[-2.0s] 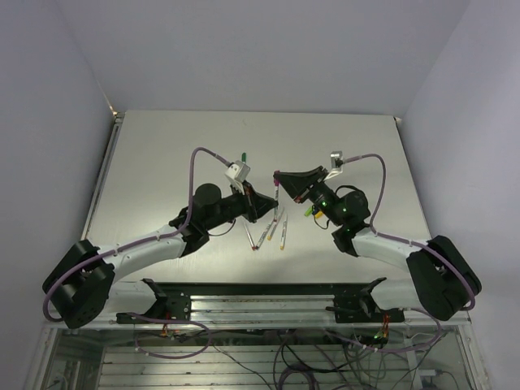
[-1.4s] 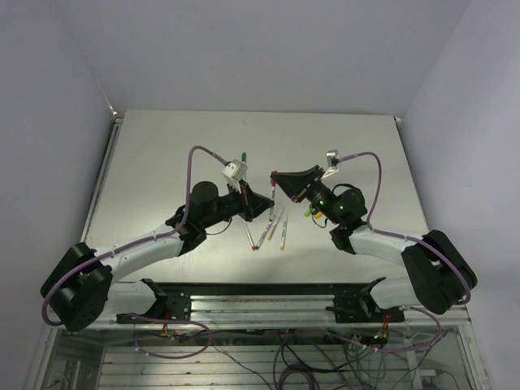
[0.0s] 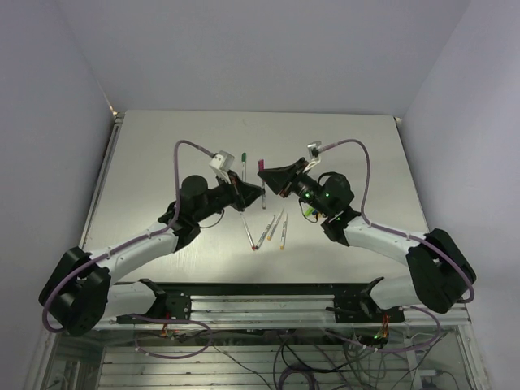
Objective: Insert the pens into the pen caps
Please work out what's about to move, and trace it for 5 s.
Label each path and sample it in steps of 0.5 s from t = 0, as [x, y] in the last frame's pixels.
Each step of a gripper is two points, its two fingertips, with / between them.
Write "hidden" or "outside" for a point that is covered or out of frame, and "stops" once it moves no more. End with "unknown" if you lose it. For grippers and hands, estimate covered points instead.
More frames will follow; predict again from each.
white pen with magenta end: [263, 188] [258, 179] [250, 170] [240, 163] [236, 167] [237, 170] [237, 171] [236, 171] [236, 171] [236, 171] hidden
magenta pen cap: [261, 167] [256, 158] [249, 151] [239, 145] [238, 151] [239, 155] [239, 157] [236, 157] [236, 157] [236, 157] hidden
robot's left gripper: [263, 189]/[263, 189] [257, 180]/[257, 180] [250, 167]/[250, 167] [244, 165]/[244, 165] [238, 169]/[238, 169] [238, 172]/[238, 172] [239, 172]/[239, 172] [233, 173]/[236, 172] [230, 165]/[235, 164] [228, 183]/[237, 183] [235, 216]/[251, 218]
robot's right gripper: [259, 172]/[262, 171] [288, 153]/[300, 149] [313, 167]/[327, 168] [317, 174]/[332, 177] [309, 180]/[323, 182] [307, 181]/[321, 183] [306, 183]/[319, 185] [304, 184]/[318, 186] [304, 182]/[317, 184] [319, 176]/[337, 182] [320, 185]/[336, 190]

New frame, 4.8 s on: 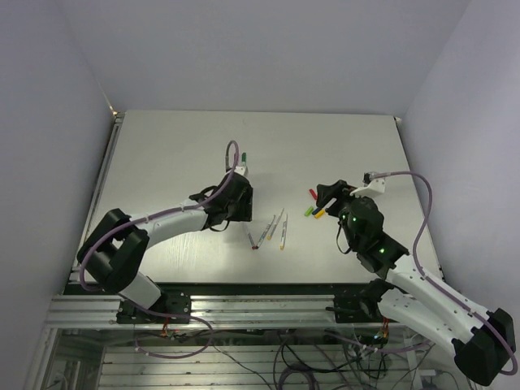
white pen with red end: [247, 232] [247, 232] [247, 231] [246, 230] [246, 230] [245, 229] [248, 214] [250, 207] stops
robot's left gripper: [235, 212]/[250, 213] [239, 227]/[253, 230] [245, 227]/[248, 228] [245, 226]/[251, 228] [243, 228]/[248, 230] [246, 229]/[246, 229] [254, 210]/[254, 210] [247, 209]/[247, 209] stops
robot's right gripper: [320, 185]/[336, 190] [321, 188]/[336, 193] [323, 188]/[337, 193] [323, 189]/[337, 194] [322, 189]/[336, 195] [323, 190]/[336, 195] [321, 175]/[334, 178] [319, 187]/[330, 188] [309, 188]/[318, 187] stops

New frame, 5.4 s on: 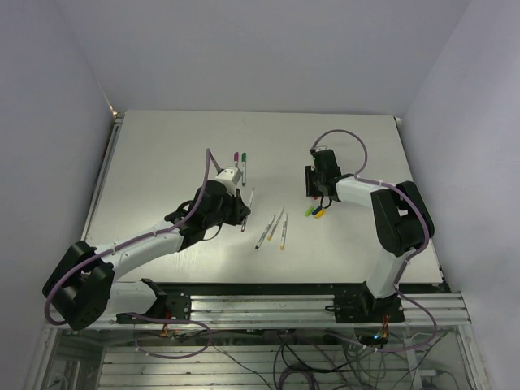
white pen with red end: [248, 210] [247, 211] [248, 211] [249, 211] [263, 206] [282, 208] [287, 210] stops
red pen cap: [313, 194] [313, 194] [312, 194] [311, 194] [303, 177] [312, 175] [308, 176] [304, 179] stops
robot's left gripper: [248, 210]/[248, 210] [248, 212]/[248, 212] [247, 211]/[247, 211] [249, 211]/[249, 211] [263, 206]/[263, 206] [282, 210]/[282, 210] [288, 212]/[288, 212] stops
robot's right gripper: [307, 191]/[314, 190] [309, 192]/[315, 192] [312, 191]/[313, 191] [310, 190]/[312, 190] [303, 173]/[304, 173] [314, 170]/[315, 170] [311, 169]/[312, 168] [306, 174]/[307, 174] stops

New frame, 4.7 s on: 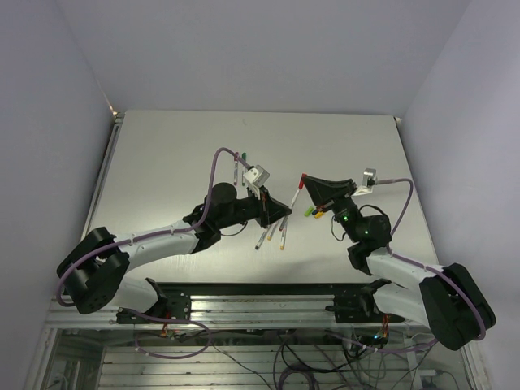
white pen with red end: [290, 208] [290, 208] [290, 207] [290, 207] [289, 207] [288, 206] [286, 206] [284, 206] [281, 206] [275, 205] [269, 200]
red pen cap: [302, 181] [303, 180] [302, 178] [302, 177] [299, 178] [296, 181] [292, 184] [287, 186] [281, 186] [274, 186] [267, 182]
robot's left gripper: [291, 211]/[291, 211] [290, 210]/[290, 210] [291, 210]/[291, 210] [290, 210]/[290, 210] [289, 210]/[289, 210] [288, 209]/[288, 209] [287, 207]/[287, 207] [286, 206]/[286, 206] [281, 204]/[281, 204] [275, 202]/[275, 202] [269, 198]/[269, 198]
robot's right gripper: [304, 176]/[305, 176] [305, 176]/[306, 175] [304, 173]/[305, 172] [304, 172]/[305, 172] [302, 174]/[302, 173] [298, 176]/[299, 176] [292, 180]/[293, 180] [287, 183]/[288, 182] [282, 184]/[283, 184] [274, 184]/[275, 184] [267, 183]/[268, 182]

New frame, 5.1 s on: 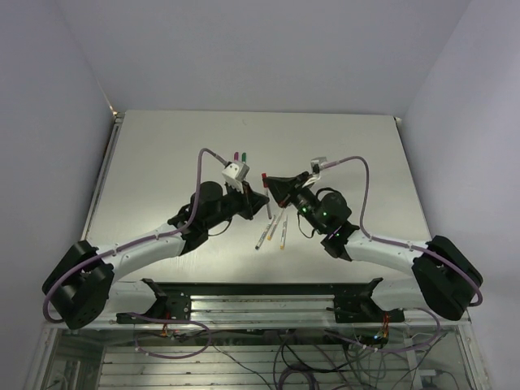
white pen with red end: [267, 199] [262, 182] [259, 166] [257, 168] [253, 170] [251, 170] [250, 171] [250, 171] hidden [250, 171] [250, 171]
red pen cap: [265, 180] [260, 163] [260, 149] hidden hidden hidden hidden hidden [251, 156] stops
robot's left gripper: [267, 196]/[267, 196] [262, 180]/[262, 180] [261, 163]/[261, 163] [259, 167]/[259, 167] [254, 168]/[254, 168] [249, 169]/[252, 169] [249, 166]/[256, 166] [246, 163]/[255, 164] [249, 198]/[257, 202] [249, 218]/[262, 226] [270, 224]/[281, 232]
robot's right gripper: [265, 180]/[266, 179] [274, 177]/[284, 174] [305, 180]/[317, 181] [308, 190]/[319, 191] [306, 193]/[317, 195] [306, 195]/[317, 196] [306, 194]/[319, 196] [313, 189]/[336, 197] [319, 190]/[339, 198] [325, 194]/[343, 203] [326, 198]/[343, 207]

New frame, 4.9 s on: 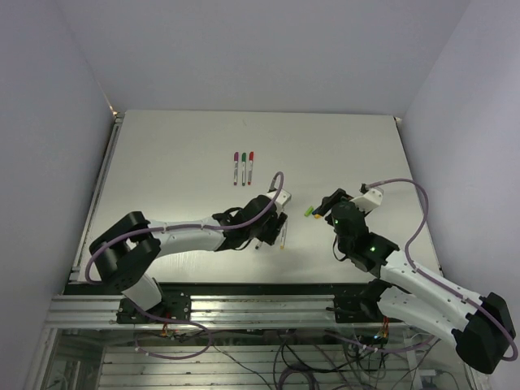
white pen with orange-yellow end: [284, 232] [284, 232] [284, 232] [284, 231] [286, 231] [287, 232] [284, 221] [257, 213] [247, 210] [244, 210] [243, 210]
robot's left gripper: [268, 224]/[279, 233] [279, 226]/[287, 232] [283, 230]/[289, 234] [281, 231]/[287, 236] [286, 233]/[288, 235] [288, 234]/[288, 234] [289, 221]/[289, 221] [259, 216]/[259, 216] [238, 207]/[238, 207] [241, 210]/[241, 210] [244, 212]/[244, 212]
robot's right gripper: [326, 198]/[342, 207] [327, 200]/[344, 209] [328, 201]/[344, 210] [328, 202]/[343, 211] [329, 201]/[344, 210] [331, 201]/[344, 209] [324, 203]/[335, 208] [310, 203]/[319, 206] [304, 205]/[312, 208] stops

